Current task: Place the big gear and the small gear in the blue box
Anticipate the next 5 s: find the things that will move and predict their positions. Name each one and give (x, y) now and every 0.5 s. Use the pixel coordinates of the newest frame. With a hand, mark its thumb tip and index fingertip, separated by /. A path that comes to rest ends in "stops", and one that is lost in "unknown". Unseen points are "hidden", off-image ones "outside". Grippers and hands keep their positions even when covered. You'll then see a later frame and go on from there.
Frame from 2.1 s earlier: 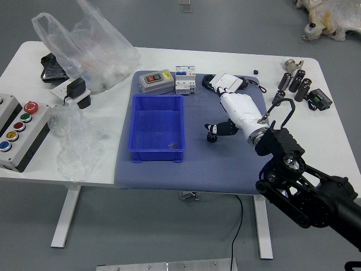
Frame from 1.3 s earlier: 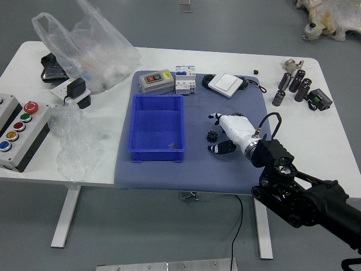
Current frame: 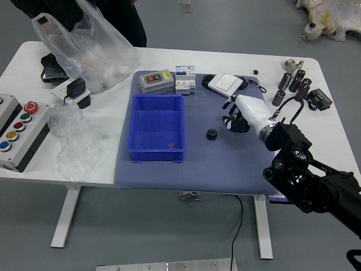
small black gear: (212, 135) (212, 135) (218, 126) (224, 118) (230, 109) (219, 104) (184, 110) (168, 121) (162, 118) (154, 116) (151, 117)
big black gear: (237, 120) hidden hidden hidden hidden (236, 127) (235, 134) hidden hidden hidden (236, 133)
white and black robot hand: (224, 118)/(223, 108) (203, 139)/(206, 110) (212, 132)/(213, 107) (221, 125)/(221, 103) (230, 117)/(228, 100) (220, 112)/(217, 97) (187, 116)/(182, 103) (172, 127)/(165, 112) (182, 114)/(177, 92) (213, 114)/(219, 87) (231, 127)/(246, 100)
human hand on the left: outside (83, 24)/(81, 27) (107, 22)/(104, 24) (130, 19)/(128, 22) (153, 17)/(151, 19) (165, 14)/(164, 16) (157, 19)/(156, 21) (136, 17)/(131, 20) outside outside outside
human hand on the right: outside (210, 36)/(212, 40) (219, 59)/(221, 64) (228, 81)/(230, 88) (236, 103)/(239, 113) (241, 121)/(244, 130) (242, 87)/(245, 93) (226, 19)/(228, 21) (155, 23)/(158, 26) (64, 25)/(61, 27) outside

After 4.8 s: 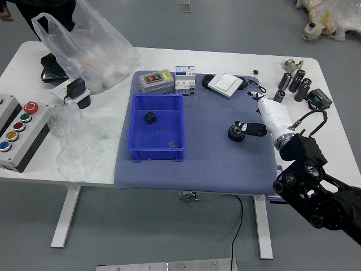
big black gear: (236, 133) (236, 133) (237, 132) (238, 129) (223, 112) (183, 102) (158, 113) (157, 121) stops
white and black robot hand: (236, 123)/(248, 93) (225, 132)/(244, 108) (223, 140)/(239, 117) (229, 136)/(238, 118) (217, 120)/(222, 102) (180, 113)/(181, 91) (157, 125)/(154, 102) (159, 123)/(154, 94) (202, 96)/(209, 70) (269, 91)/(270, 72) (326, 87)/(317, 81)

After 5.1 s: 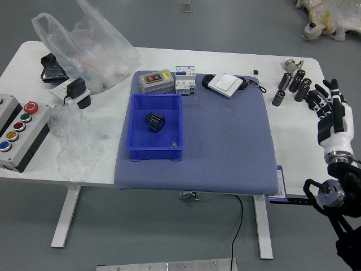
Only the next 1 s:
white and black robot hand: (334, 80)/(324, 81) (335, 77)/(325, 78) (319, 80)/(306, 81)

